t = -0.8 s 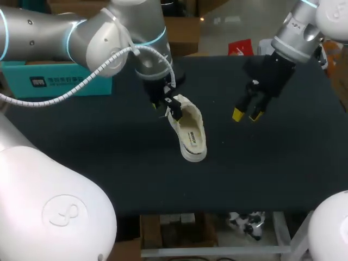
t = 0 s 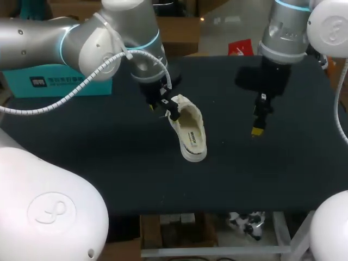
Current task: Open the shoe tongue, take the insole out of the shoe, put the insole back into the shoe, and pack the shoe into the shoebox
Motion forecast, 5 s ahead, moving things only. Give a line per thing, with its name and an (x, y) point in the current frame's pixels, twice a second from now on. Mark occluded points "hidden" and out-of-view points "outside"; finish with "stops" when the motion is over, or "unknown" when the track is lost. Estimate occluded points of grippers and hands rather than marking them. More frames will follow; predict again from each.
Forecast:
black and white sneaker: (188, 128) (188, 128) (188, 128) (188, 128) (179, 120) (163, 96) (143, 68) (109, 45) (88, 37) (74, 42) (60, 48)
robot's left gripper: (165, 112) (171, 120) (176, 121) (176, 120) (171, 110) (156, 84) (137, 53) (101, 26) (78, 17) (56, 11) (49, 29)
robot's right gripper: (257, 121) (269, 122) (272, 124) stops

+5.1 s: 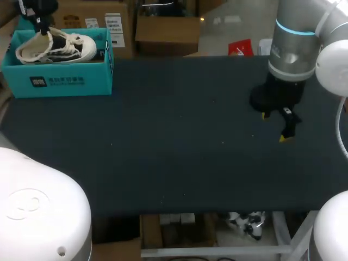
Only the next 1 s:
black and white sneaker: (57, 49) (60, 58) (62, 64)
robot's left gripper: (50, 33) (57, 47) (61, 52)

